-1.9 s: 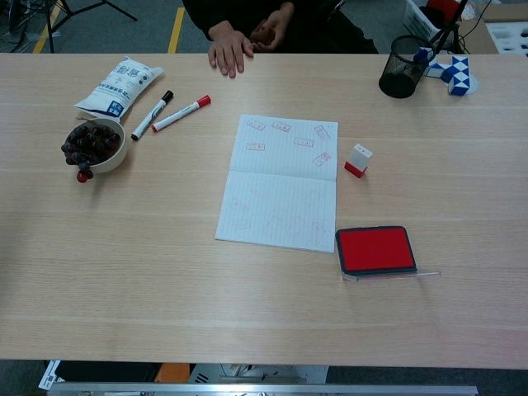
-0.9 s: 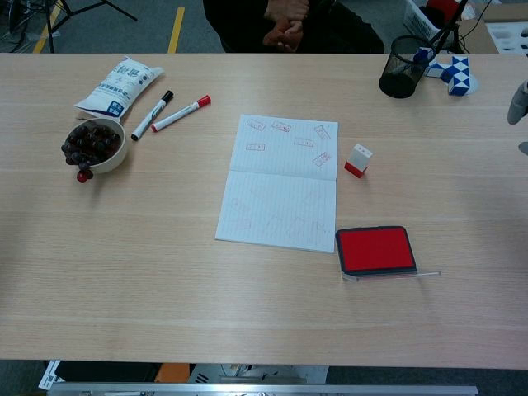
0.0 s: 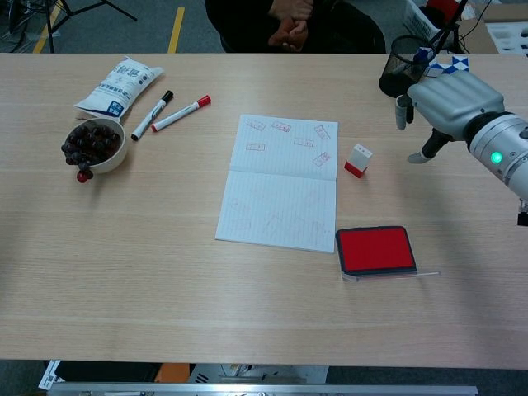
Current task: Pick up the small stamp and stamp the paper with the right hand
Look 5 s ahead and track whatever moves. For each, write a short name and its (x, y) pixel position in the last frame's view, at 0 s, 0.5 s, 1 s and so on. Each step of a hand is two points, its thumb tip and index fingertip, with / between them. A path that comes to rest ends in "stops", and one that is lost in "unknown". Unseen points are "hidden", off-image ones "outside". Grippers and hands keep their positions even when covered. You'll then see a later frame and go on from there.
small white and red stamp: (358, 161) (358, 161) (358, 161) (358, 161) (358, 163) (359, 166) (361, 173) (363, 175) stops
right robot hand: (410, 159)/(402, 128) (386, 164)/(377, 135) (371, 167)/(360, 138) (364, 174)/(352, 145) (364, 186)/(349, 158) (364, 189)/(348, 160) (366, 204)/(347, 175) (368, 189)/(351, 159) (372, 179)/(357, 153) (370, 182)/(360, 163) (373, 181)/(364, 163)
human hand on the left: (311, 1)/(312, 8) (310, 1)/(311, 8) (307, 1)/(308, 10) (303, 2)/(304, 10) stops
human hand on the right: (291, 33)/(284, 45) (291, 33)/(284, 45) (287, 36)/(279, 48) (284, 39)/(275, 50) (276, 31)/(267, 41) (278, 29)/(269, 40) stops

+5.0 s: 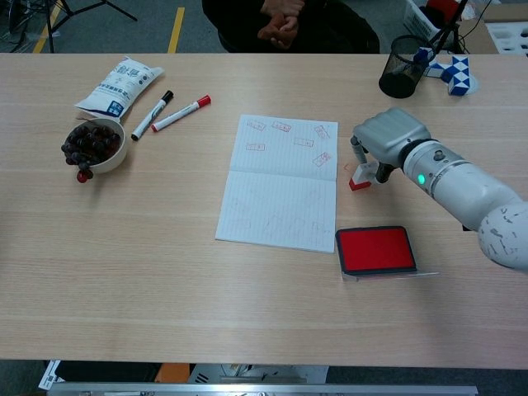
small white and red stamp: (364, 176) (360, 173) (344, 163) (319, 151) (301, 148) (289, 152) (287, 155) stops
right robot hand: (373, 181)/(364, 163) (369, 177)/(361, 161) (354, 167)/(345, 150) (329, 156)/(320, 137) (311, 153)/(303, 135) (298, 156)/(290, 140) (293, 159)/(286, 143) (290, 162)/(283, 146) stops

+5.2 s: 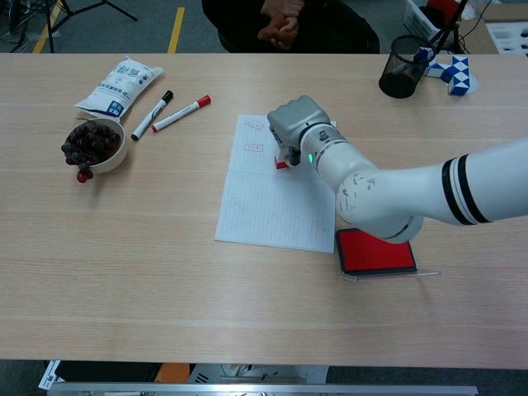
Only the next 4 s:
small white and red stamp: (284, 155) (309, 134) (372, 151) (382, 168) (379, 172) stops
right robot hand: (290, 165)/(283, 148) (314, 141)/(306, 121) (379, 159)/(370, 139) (388, 176)/(379, 157) (384, 179)/(375, 160) (384, 179)/(373, 158) (389, 175)/(376, 158) (422, 150)/(410, 127) outside

